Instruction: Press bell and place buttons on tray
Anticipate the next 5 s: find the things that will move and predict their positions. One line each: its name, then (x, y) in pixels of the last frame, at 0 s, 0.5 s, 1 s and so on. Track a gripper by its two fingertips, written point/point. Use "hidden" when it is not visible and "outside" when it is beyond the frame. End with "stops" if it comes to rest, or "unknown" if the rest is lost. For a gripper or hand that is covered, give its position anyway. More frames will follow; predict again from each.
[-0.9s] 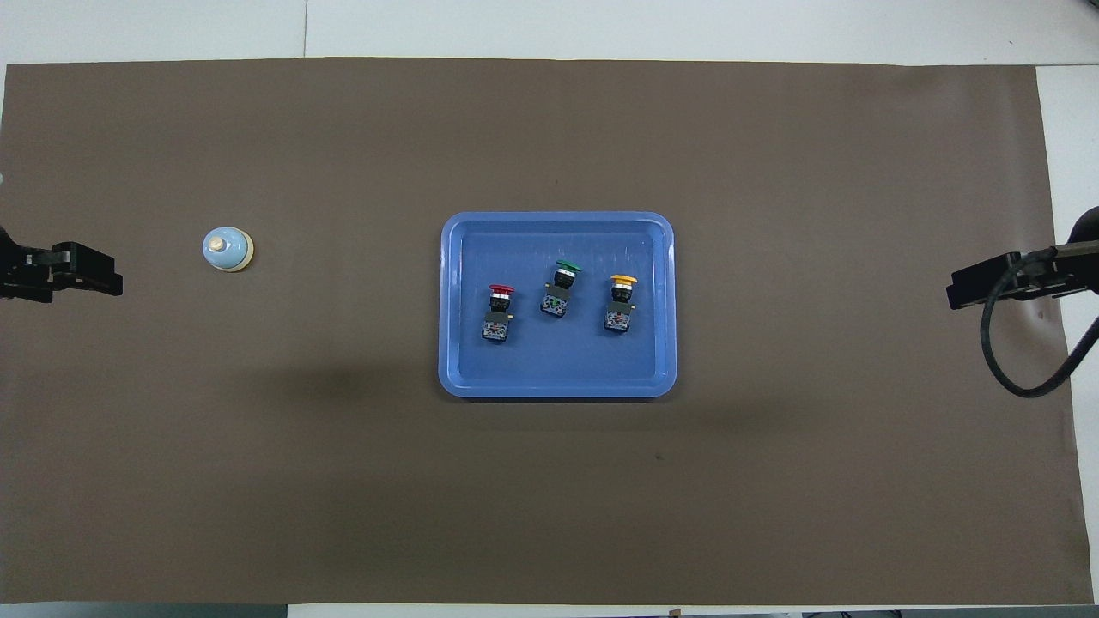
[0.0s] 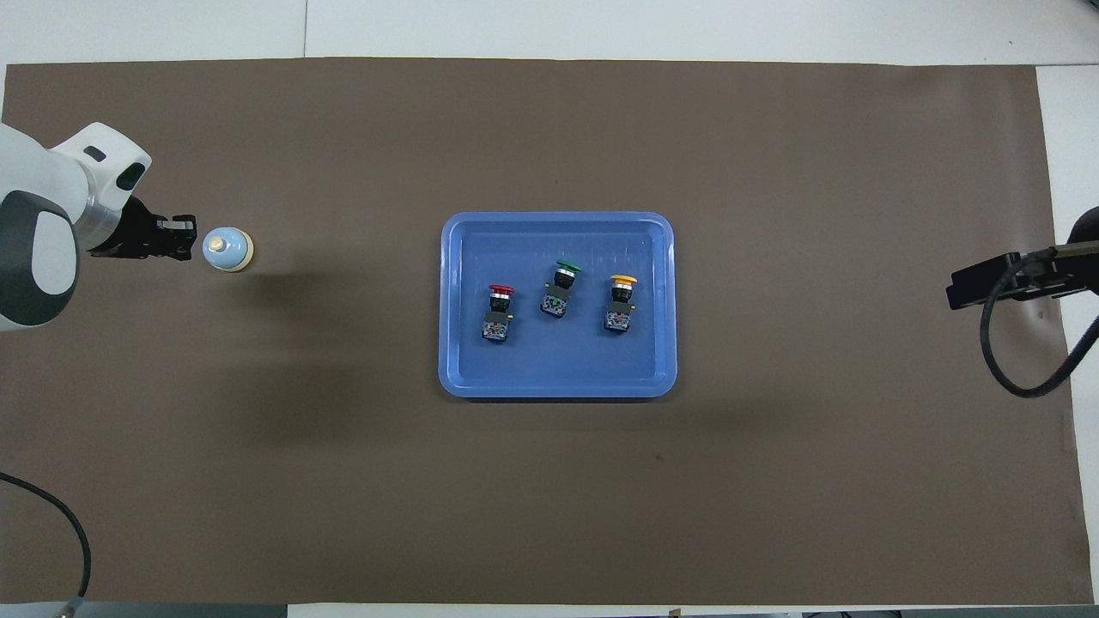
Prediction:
robot's left gripper: (185, 250)/(185, 250) (201, 248)/(201, 248) (206, 244)/(205, 244) (205, 240)/(205, 240) (208, 241)/(207, 241) (215, 242)/(215, 242) (218, 243)/(218, 243) (213, 242)/(213, 242) (162, 226)/(132, 233) (114, 251)/(28, 269) (125, 275)/(38, 292)

